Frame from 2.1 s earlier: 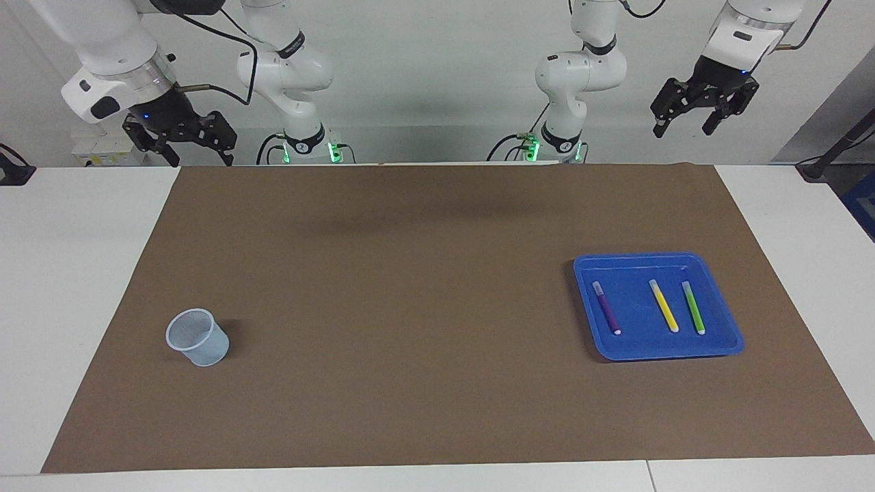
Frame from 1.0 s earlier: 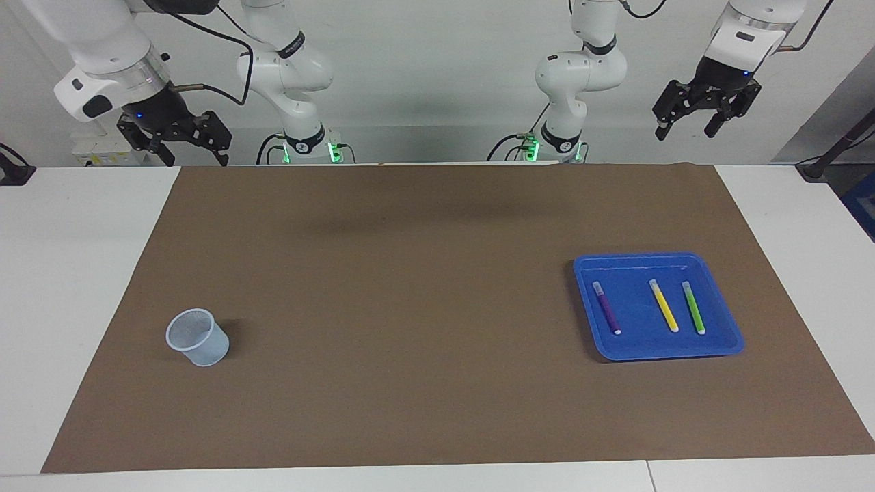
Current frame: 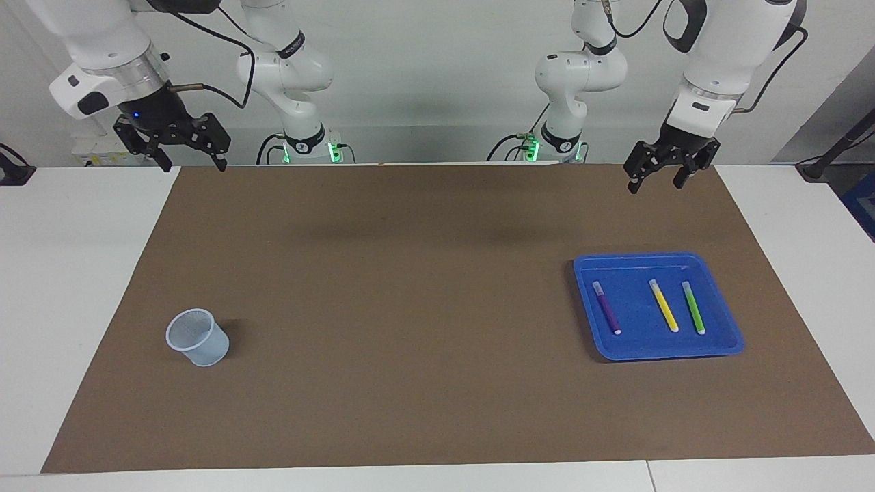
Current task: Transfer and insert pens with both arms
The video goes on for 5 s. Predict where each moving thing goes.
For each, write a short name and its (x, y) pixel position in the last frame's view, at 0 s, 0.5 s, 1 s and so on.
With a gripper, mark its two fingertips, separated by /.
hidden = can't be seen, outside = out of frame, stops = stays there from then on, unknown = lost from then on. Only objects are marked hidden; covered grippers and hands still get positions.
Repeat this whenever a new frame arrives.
robot's left gripper: (635, 190)/(677, 185) (627, 218)/(666, 213) (617, 252)/(655, 247) (615, 274)/(653, 268) (609, 294)/(646, 289) (605, 292)/(640, 287) (594, 293)/(627, 286) (591, 292)/(623, 286) (589, 293)/(618, 288) (588, 292)/(615, 288) (589, 292)/(609, 289)

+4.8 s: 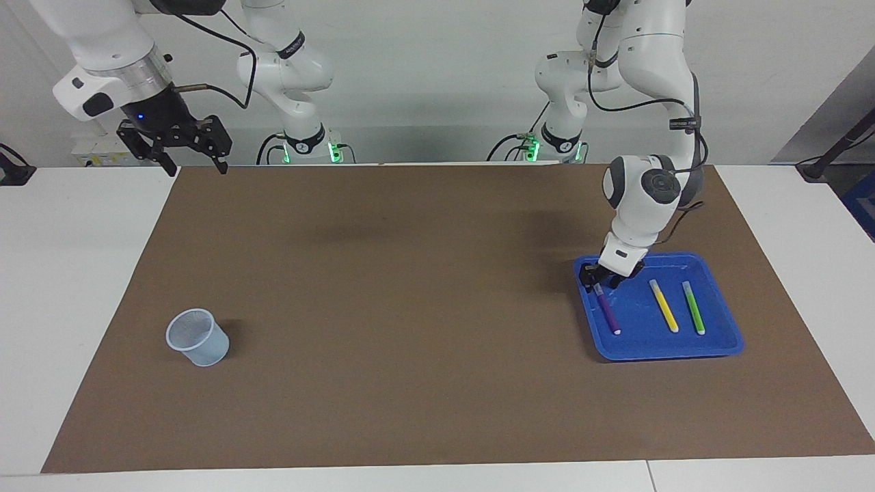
purple pen: (606, 307) (606, 307) (607, 309) (612, 308) (623, 298) (627, 282) (616, 257) (590, 227) (559, 218) (525, 212) (491, 204)
robot's left gripper: (588, 292)/(613, 288) (590, 292)/(607, 289) (595, 292)/(601, 291) (599, 292)/(605, 291) (611, 278)/(617, 277) (616, 257)/(622, 256) (606, 233)/(613, 232) (579, 200)/(587, 200) (551, 193)/(558, 194) (527, 191)/(534, 193) (503, 187)/(510, 191)
robot's right gripper: (175, 172)/(222, 170) (176, 172)/(222, 170) (176, 172)/(222, 170) (177, 172)/(222, 170) (177, 172)/(222, 170) (196, 169)/(236, 169) (230, 164)/(260, 168) (227, 192)/(261, 190) (231, 216)/(269, 198) (261, 223)/(285, 194) (289, 221)/(289, 194)

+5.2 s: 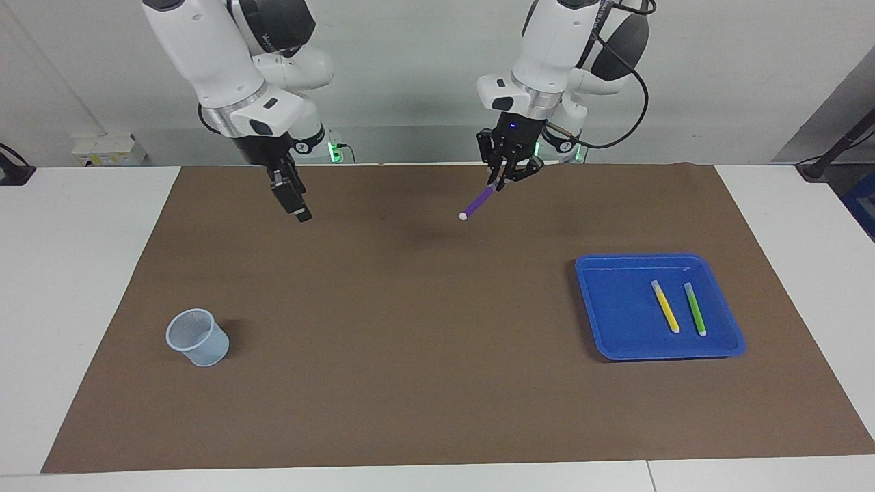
purple pen: (480, 201) (455, 191) (431, 180) (422, 175) (418, 174) (417, 174) (416, 174) (414, 175) stops
robot's left gripper: (493, 185)/(499, 189) (472, 179)/(478, 184) (449, 169)/(455, 174) (440, 165)/(445, 169) (434, 165)/(440, 170) (433, 164)/(439, 168) (432, 165)/(438, 169) (433, 166)/(439, 170) (434, 166)/(439, 171) (433, 167)/(439, 171) (424, 158)/(451, 176)
robot's right gripper: (306, 219)/(301, 194) (364, 207)/(349, 190) (381, 202)/(366, 190) (393, 198)/(380, 185) (401, 191)/(388, 180) (401, 192)/(390, 181) (411, 187)/(402, 181) (406, 188)/(400, 184) (405, 189)/(399, 185) stops

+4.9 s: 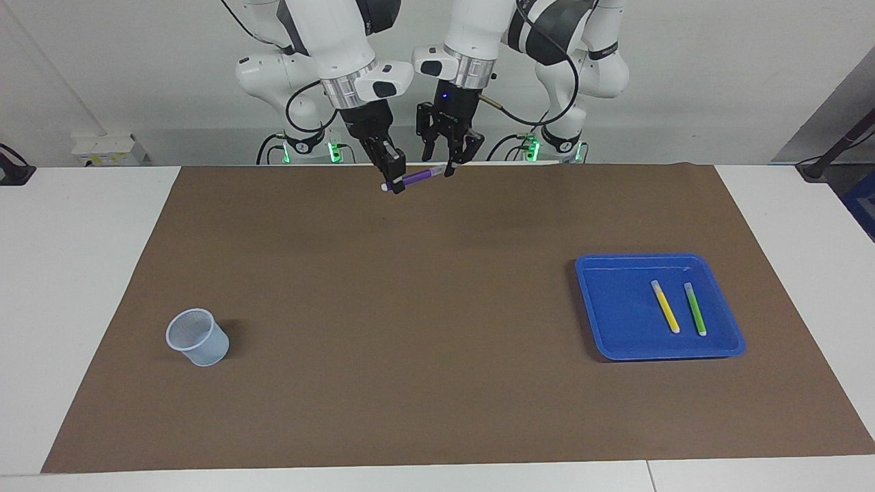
purple pen: (413, 178) (398, 185) (296, 217) (222, 227) (211, 252) (175, 265) (163, 292) (158, 310) (165, 321) (172, 327) (186, 333)
robot's left gripper: (427, 161)/(448, 175) (429, 157)/(464, 179) (477, 174)/(519, 193) (557, 195)/(604, 206) (637, 203)/(683, 206) (664, 202)/(707, 201) (674, 210)/(715, 206) (677, 242)/(716, 237) (673, 273)/(711, 269) (669, 298)/(707, 296) (663, 313)/(701, 311)
robot's right gripper: (400, 191)/(395, 187) (383, 198)/(379, 194) (277, 226)/(277, 220) (189, 231)/(193, 224) (185, 251)/(189, 244) (143, 260)/(149, 253) (130, 287)/(135, 279) (125, 308)/(130, 300) (134, 319)/(139, 311) (140, 324)/(145, 317) (138, 330)/(149, 312)

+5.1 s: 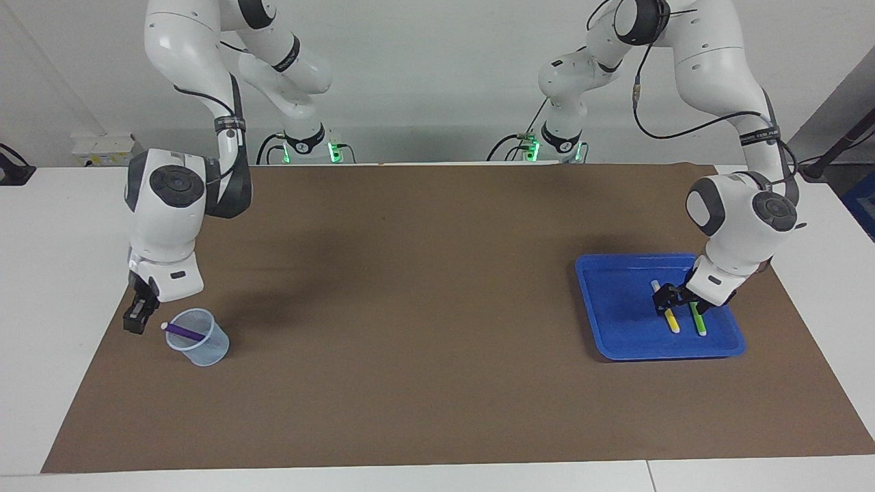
yellow pen: (664, 306) (664, 306) (664, 306) (664, 306) (664, 306) (665, 306) (674, 302) (690, 285) (664, 267) (623, 254) (575, 243)
robot's left gripper: (662, 314)/(700, 312) (660, 320)/(697, 318) (660, 323)/(690, 322) (660, 323)/(686, 322) (664, 324)/(677, 323) (668, 324)/(675, 323) (677, 320)/(684, 320) (696, 303)/(703, 302) (679, 282)/(685, 279) (639, 277)/(642, 273) (596, 262)/(596, 256)
robot's right gripper: (136, 332)/(150, 309) (118, 321)/(143, 291) (118, 284)/(158, 252) (160, 272)/(205, 240) (232, 252)/(278, 224) (254, 239)/(301, 215) (276, 232)/(323, 212) (294, 224)/(341, 207) (294, 224)/(341, 207) (300, 227)/(347, 210) (308, 227)/(353, 208)

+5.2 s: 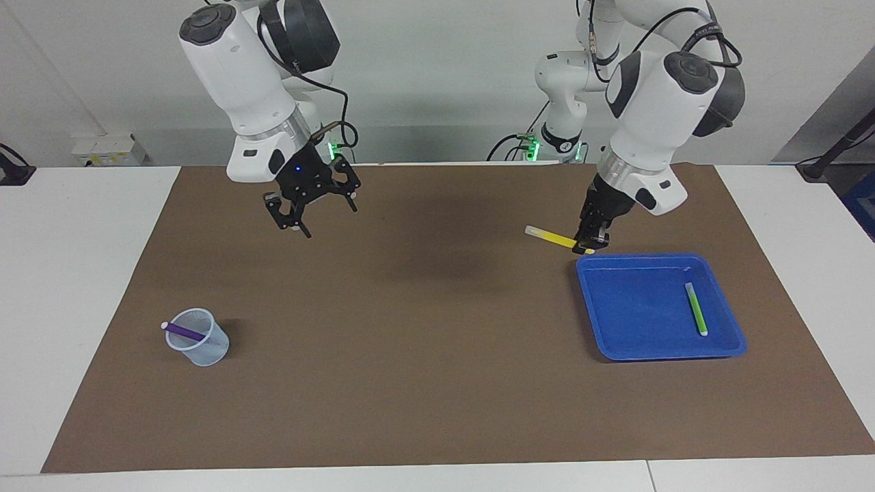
yellow pen: (559, 239) (494, 225) (444, 213) (433, 210) (426, 210) stops
robot's left gripper: (579, 252)/(579, 246) (510, 234)/(508, 228) (465, 222)/(463, 217) (454, 219)/(452, 214) (449, 220)/(446, 215) (446, 219)/(444, 215) (445, 219)/(443, 214) (445, 219)/(443, 214) (445, 220)/(443, 215) (445, 220)/(443, 215) (447, 224)/(439, 204)
robot's right gripper: (310, 234)/(352, 210) (339, 242)/(364, 214) (384, 229)/(394, 206) (388, 228)/(392, 209) (387, 211)/(390, 194) (381, 205)/(383, 191) (396, 208)/(397, 195) (399, 218)/(399, 209) stops

